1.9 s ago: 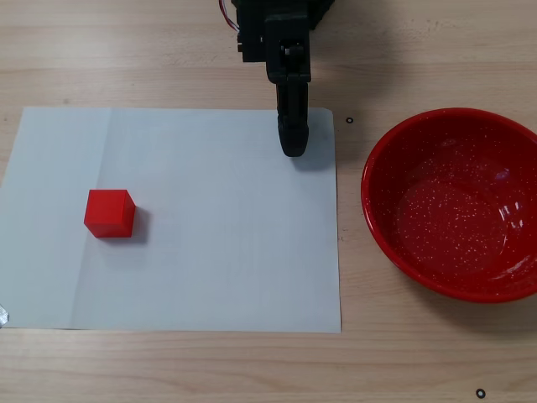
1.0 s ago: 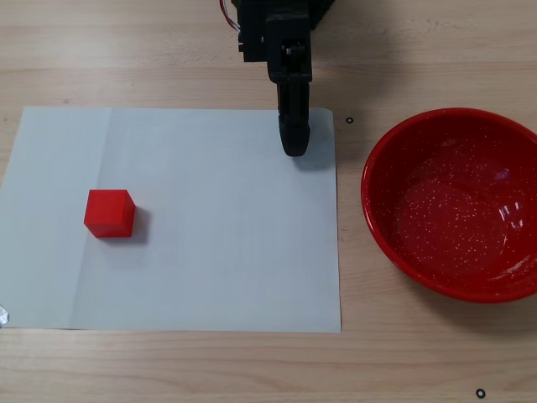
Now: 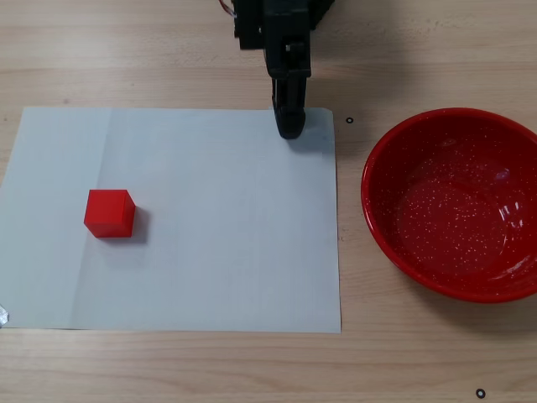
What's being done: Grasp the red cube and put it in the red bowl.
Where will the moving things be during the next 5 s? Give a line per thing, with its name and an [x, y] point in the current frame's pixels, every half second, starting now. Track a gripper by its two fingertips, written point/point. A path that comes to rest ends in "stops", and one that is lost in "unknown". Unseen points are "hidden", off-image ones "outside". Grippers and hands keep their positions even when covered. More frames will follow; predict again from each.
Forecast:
black gripper: [290, 137]/[290, 133] [256, 129]/[257, 125] [194, 145]/[200, 130] [132, 161]/[143, 135] [97, 203]/[117, 128] [84, 244]/[110, 147] [91, 256]/[114, 161] [101, 262]/[120, 170] [102, 261]/[120, 176] [105, 245]/[115, 188] [104, 232]/[114, 181]

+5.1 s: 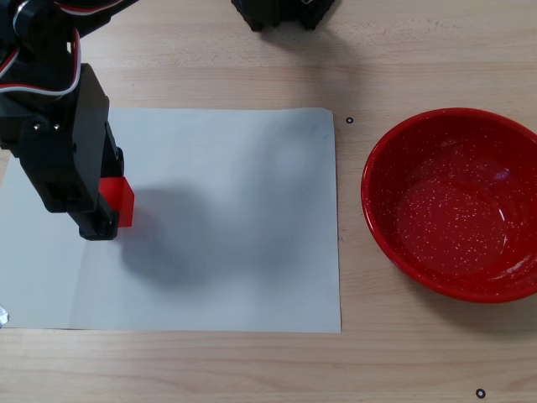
red cube: [108, 202] [108, 200] [145, 185] [298, 176] [470, 145] [476, 144] [463, 171] [450, 195] [463, 228] [467, 235] [467, 235]
black gripper: [103, 230]/[114, 179] [102, 228]/[114, 176] [143, 212]/[148, 165] [313, 200]/[285, 151] [491, 164]/[448, 126] [497, 164]/[456, 126] [482, 194]/[446, 151] [486, 208]/[434, 155] [489, 205]/[452, 169] [435, 187]/[412, 162] [367, 165]/[355, 149]

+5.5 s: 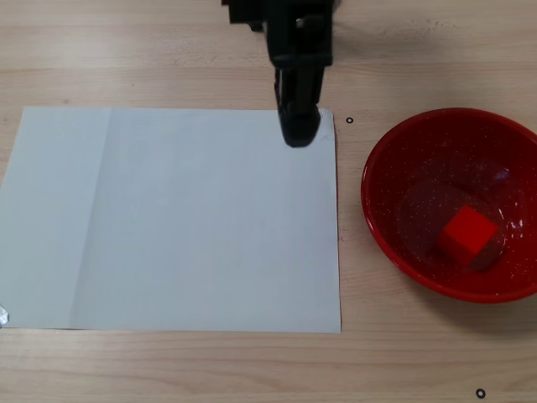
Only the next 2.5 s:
black gripper: [300, 144]/[298, 136] [293, 151]/[292, 144] [287, 158]/[286, 153] [284, 161]/[284, 157] [286, 158]/[286, 154] [288, 155]/[288, 152]

